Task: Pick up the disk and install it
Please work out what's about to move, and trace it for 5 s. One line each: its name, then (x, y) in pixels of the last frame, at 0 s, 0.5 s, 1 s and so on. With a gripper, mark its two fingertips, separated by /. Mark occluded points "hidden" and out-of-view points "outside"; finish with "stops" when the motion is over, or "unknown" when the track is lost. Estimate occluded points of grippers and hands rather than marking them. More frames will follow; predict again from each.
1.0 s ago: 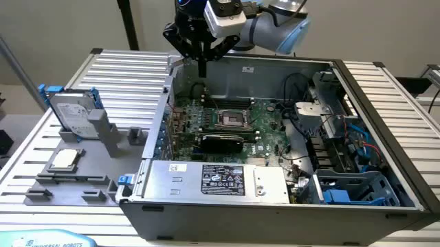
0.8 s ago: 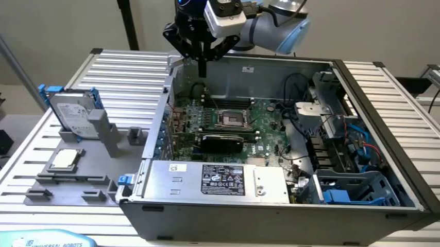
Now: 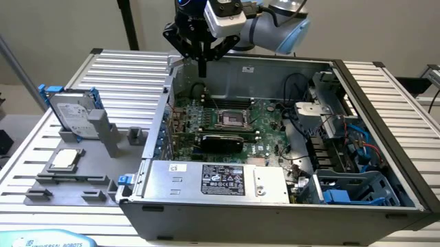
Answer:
gripper: (203, 76)/(203, 76) (203, 76)/(203, 76) (194, 76)/(194, 76) (183, 75)/(182, 75) (171, 74)/(171, 74) (160, 72)/(160, 72) (150, 70)/(149, 70) (139, 69)/(138, 69) (127, 69)/(127, 69) (116, 69)/(115, 69) (104, 69)/(104, 69)

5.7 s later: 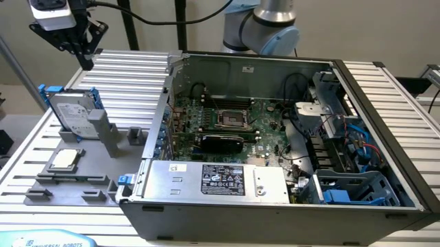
gripper: (88, 70)/(88, 70) (77, 70)/(77, 70) (66, 71)/(66, 71) (55, 72)/(55, 72) (48, 72)/(48, 72) stops

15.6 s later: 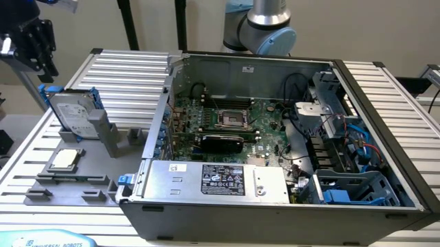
gripper: (52, 78)/(49, 82) (55, 76)/(48, 86) (57, 76)/(48, 91) (59, 80)/(50, 94) (60, 83)/(51, 98) (62, 86)/(53, 101) (63, 89)/(54, 104) (64, 93)/(55, 107) (66, 95)/(57, 110) stops

